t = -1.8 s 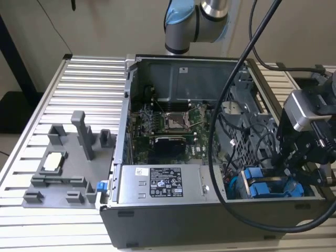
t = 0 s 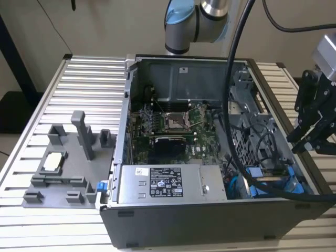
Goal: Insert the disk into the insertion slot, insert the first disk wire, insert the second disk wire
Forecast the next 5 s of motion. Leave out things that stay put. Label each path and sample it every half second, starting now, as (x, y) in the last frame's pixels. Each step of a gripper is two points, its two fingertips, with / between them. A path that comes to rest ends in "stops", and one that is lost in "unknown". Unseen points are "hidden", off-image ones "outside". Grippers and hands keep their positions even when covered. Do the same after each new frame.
gripper: (287, 142)/(291, 149) (287, 141)/(291, 149) (283, 134)/(286, 142) (279, 126)/(282, 133) (274, 123)/(277, 129) (265, 123)/(268, 130) (258, 124)/(261, 131) (254, 127)/(257, 134) (251, 128)/(254, 134) (247, 127)/(250, 133) (246, 127)/(249, 133)

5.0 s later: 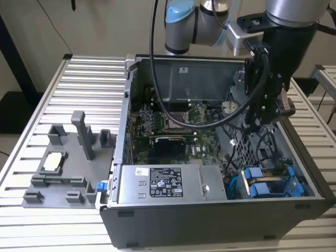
gripper: (246, 127)/(249, 133) (242, 127)/(245, 133) (241, 129)/(244, 134) (239, 130)/(242, 135) (239, 130)/(242, 136) (238, 131)/(241, 137) stops

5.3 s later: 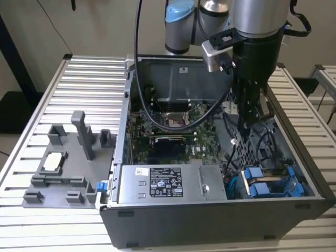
black disk wire with white tag: (230, 133) (231, 134) (233, 135) (236, 137) (238, 138) (241, 140) (243, 141) (244, 141) (245, 142) stops
gripper: (238, 134)/(239, 136) (239, 136)/(240, 138) (242, 140)/(243, 142) (246, 144)/(247, 147) (250, 149)/(251, 151) (254, 153)/(255, 155) (257, 156)/(258, 158) (259, 156)/(260, 158) (261, 156)/(262, 159) (264, 157)/(265, 159) (266, 157)/(268, 159)

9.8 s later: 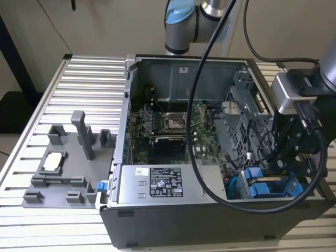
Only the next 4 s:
gripper: (266, 160)/(267, 162) (265, 161)/(266, 164) (265, 162)/(265, 164) (264, 163)/(265, 165) (263, 164)/(264, 166) (263, 163)/(264, 167) (265, 158)/(267, 164) (270, 151)/(273, 157) (276, 144)/(278, 150)

